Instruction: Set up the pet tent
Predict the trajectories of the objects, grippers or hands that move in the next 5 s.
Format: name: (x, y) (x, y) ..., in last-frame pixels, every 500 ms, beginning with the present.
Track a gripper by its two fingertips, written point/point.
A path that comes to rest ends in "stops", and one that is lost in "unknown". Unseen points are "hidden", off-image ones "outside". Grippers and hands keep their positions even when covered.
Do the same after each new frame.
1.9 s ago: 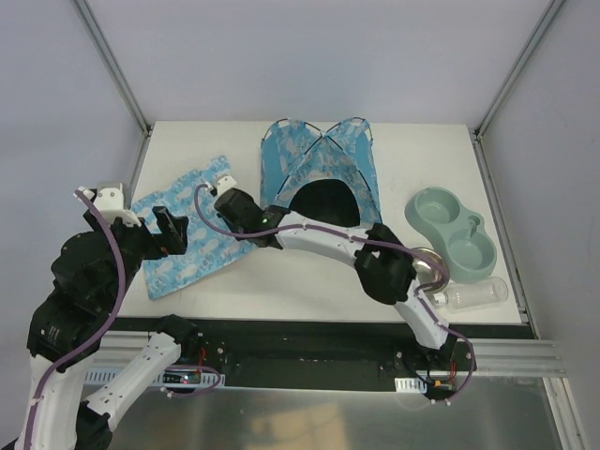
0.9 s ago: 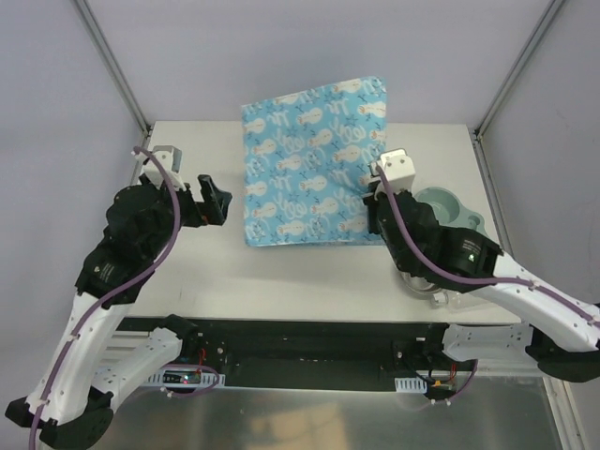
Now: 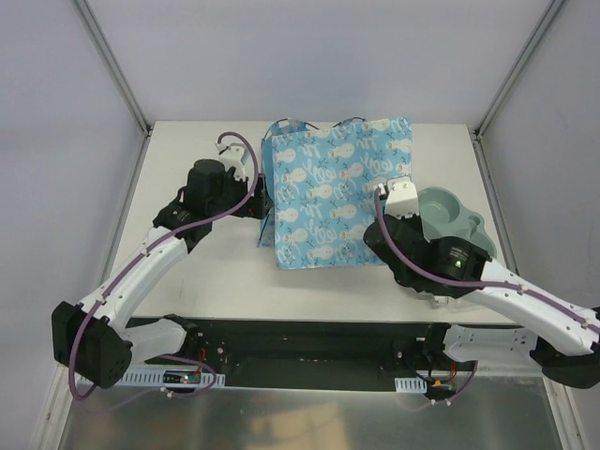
blue snowman-print mat: (341, 196) (364, 211) (349, 237) (333, 241) (317, 245) (309, 248) (306, 251) (310, 249) (317, 242) (321, 237) (325, 240)
blue fabric pet tent: (320, 180) (320, 180) (314, 179) (304, 177) (294, 174) (298, 175) (303, 177) (306, 177) (306, 175) stops
robot's left gripper: (245, 195)/(273, 202) (260, 198)/(282, 205) (278, 192)/(278, 192) (276, 197)/(277, 198) (283, 206)/(284, 207) (287, 208)/(287, 209) (291, 209)/(291, 210) (296, 214)/(297, 215) (297, 210)/(297, 211) stops
robot's right gripper: (399, 221)/(399, 221) (424, 234)/(424, 234) (434, 243)/(434, 243) (376, 239)/(376, 239) (340, 242)/(340, 242) (322, 253)/(322, 253) (301, 238)/(301, 238) (322, 241)/(322, 241) (322, 229)/(335, 226) (332, 210)/(361, 213) (344, 198)/(371, 207)

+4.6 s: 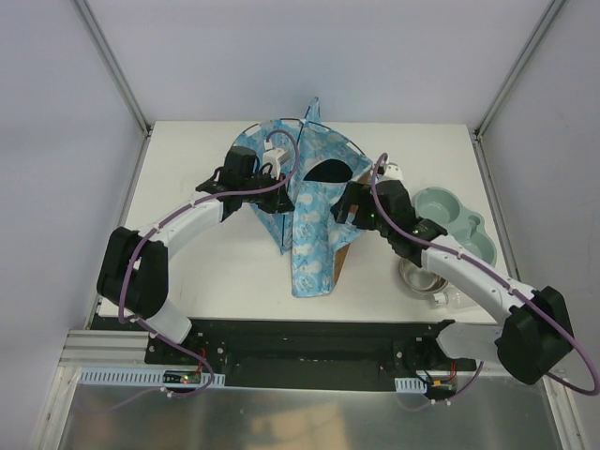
blue snowman-print mat: (322, 236) (326, 241) (330, 246) (325, 242) (326, 222) (332, 219) (333, 216) (331, 215) (325, 210) (316, 197) (314, 197)
blue fabric pet tent: (302, 173) (301, 174) (300, 174) (300, 174) (298, 175) (299, 176) (299, 175) (298, 175) (292, 176) (280, 179) (274, 180)
robot's left gripper: (294, 207)/(295, 207) (294, 207)/(295, 207) (293, 208)/(294, 208) (292, 208)/(293, 209) (292, 209)/(292, 210) (288, 210)/(289, 211) (287, 208)/(287, 209) (286, 209)/(287, 209) (286, 210)/(287, 210) stops
robot's right gripper: (334, 208)/(362, 212) (347, 203)/(374, 213) (346, 218)/(346, 218) (323, 222)/(324, 222) (326, 191)/(327, 191) (323, 184)/(350, 185) (351, 180)/(384, 185) (356, 252)/(383, 258) (346, 233)/(346, 233) (328, 206)/(328, 206) (326, 207)/(345, 216)

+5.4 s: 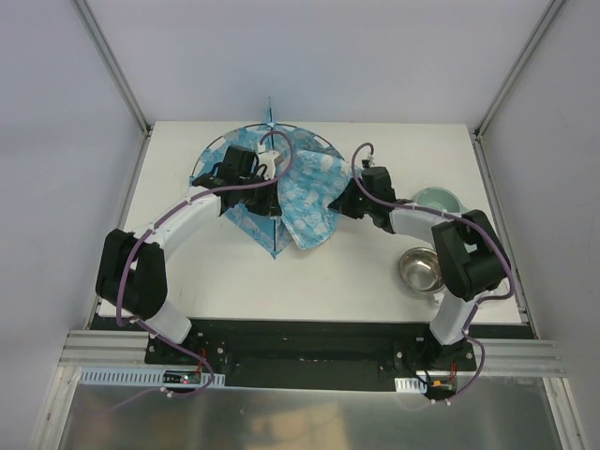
blue snowman-print mat: (311, 195) (304, 190) (297, 186) (288, 186) (282, 186) (281, 187) (280, 189) (280, 189) (283, 189) (279, 190) (276, 191)
blue fabric pet tent: (272, 180) (263, 181) (254, 182) (245, 182) (249, 184) (253, 187) (256, 189) (261, 187) (260, 187) (256, 188) (253, 189)
robot's right gripper: (330, 207)/(330, 207) (309, 199)/(310, 200) (300, 188)/(300, 188) (279, 189)/(279, 189) (282, 188)/(282, 188) (280, 197)/(280, 197) (280, 204)/(285, 208) (291, 193)/(308, 203) (318, 169)/(322, 171) (288, 181)/(288, 181) (302, 172)/(302, 172)

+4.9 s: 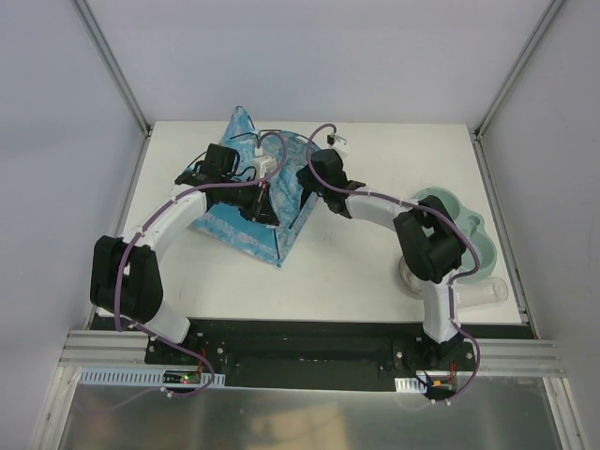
blue snowman-print mat: (276, 191) (277, 192) (286, 193) (296, 197) (296, 195) (296, 193) (290, 189) stops
blue fabric pet tent: (253, 188) (258, 189) (273, 185) (292, 183) (292, 180) (292, 177) (288, 170) stops
stainless steel bowl: (424, 270) (424, 270) (424, 270) (424, 270) (424, 270) (424, 270) (424, 270) (424, 270) (424, 270) (420, 252) (433, 207)
robot's left gripper: (281, 221)/(281, 221) (280, 221)/(280, 222) (278, 216)/(278, 217) (279, 210)/(279, 210) (276, 210)/(276, 210) (273, 210)/(273, 210) (251, 187)/(251, 188) (233, 175)/(253, 194) (219, 166)/(247, 184) (202, 165)/(236, 176) (196, 164)/(231, 173)
robot's right gripper: (299, 174)/(299, 174) (302, 179)/(319, 184) (325, 169)/(346, 176) (321, 184)/(325, 185) (326, 195)/(329, 196) (324, 177)/(335, 180) (380, 188)/(398, 202) (402, 228)/(421, 246) (400, 251)/(415, 264) (407, 245)/(408, 245) (423, 188)/(423, 189)

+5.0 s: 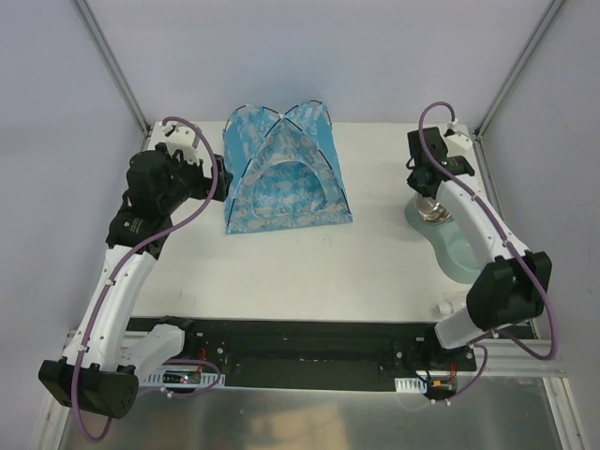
clear plastic bottle with white cap: (475, 301) (473, 293) (472, 295) (472, 296) (472, 297) (472, 295) (472, 283) (435, 226) (388, 200) (380, 197) (371, 205)
robot's left gripper: (196, 164)/(232, 173) (205, 163)/(238, 171) (206, 163)/(239, 172) (203, 161)/(237, 168) (213, 167)/(245, 173) (222, 169)/(252, 175) (243, 177)/(268, 186) (308, 205)/(326, 221) (345, 218)/(364, 226) (361, 227)/(365, 228) (349, 230)/(354, 235)
robot's right gripper: (424, 186)/(425, 187) (420, 195)/(422, 195) (415, 191)/(439, 204) (461, 235)/(477, 266) (473, 277)/(479, 310) (467, 280)/(472, 308) (456, 277)/(462, 300) (433, 216)/(443, 240) (365, 200)/(380, 218) (359, 200)/(373, 217) (379, 190)/(400, 212)

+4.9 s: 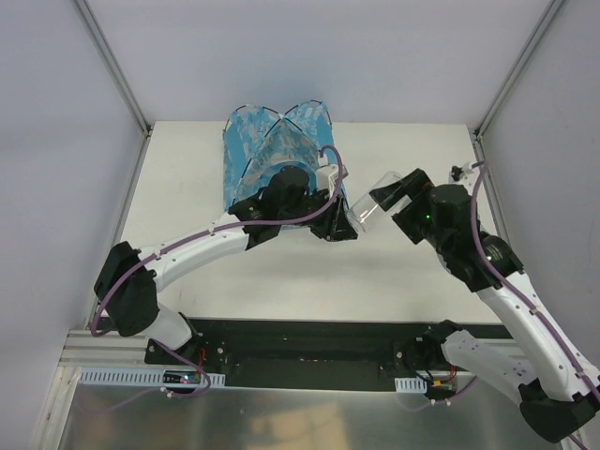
clear plastic bottle with white cap: (373, 203) (358, 215) (354, 221) (354, 228) (356, 235) (394, 229) (460, 211) (480, 198) (480, 199) (480, 201) (479, 204)
robot's left gripper: (352, 230)/(357, 233) (327, 238)/(331, 246) (323, 245)/(326, 253) (322, 249)/(325, 257) (321, 255)/(323, 264) (280, 218)/(307, 237) (268, 214)/(300, 230) (270, 215)/(300, 232) (264, 218)/(294, 234) (261, 220)/(292, 236) (260, 220)/(290, 236)
robot's right gripper: (373, 193)/(394, 215) (398, 193)/(422, 217) (390, 196)/(409, 218) (367, 205)/(385, 225) (366, 209)/(380, 226) (396, 209)/(418, 224) (472, 185)/(496, 205) (494, 177)/(515, 197) stops

